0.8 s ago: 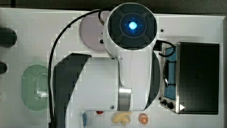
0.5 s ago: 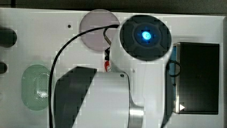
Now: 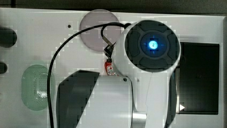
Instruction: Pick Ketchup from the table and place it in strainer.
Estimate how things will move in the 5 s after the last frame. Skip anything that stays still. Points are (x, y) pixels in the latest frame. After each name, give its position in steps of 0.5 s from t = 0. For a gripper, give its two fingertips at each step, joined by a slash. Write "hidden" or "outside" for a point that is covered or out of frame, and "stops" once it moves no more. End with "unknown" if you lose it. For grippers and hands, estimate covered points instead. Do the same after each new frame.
gripper: (132, 73)/(113, 56) (130, 60)/(110, 58) (124, 63)/(107, 66) (124, 67)/(109, 71) (119, 70)/(105, 75) (116, 73)/(107, 76) (118, 76)/(108, 79) (114, 68)/(100, 72) (75, 75)/(60, 78) (43, 83)/(29, 83) (41, 87)/(27, 85)

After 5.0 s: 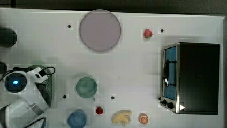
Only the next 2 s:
gripper: (40, 86)/(26, 85) (50, 85)/(34, 80) (55, 72)/(35, 62) (93, 83)/(75, 64) (133, 82)/(119, 59)

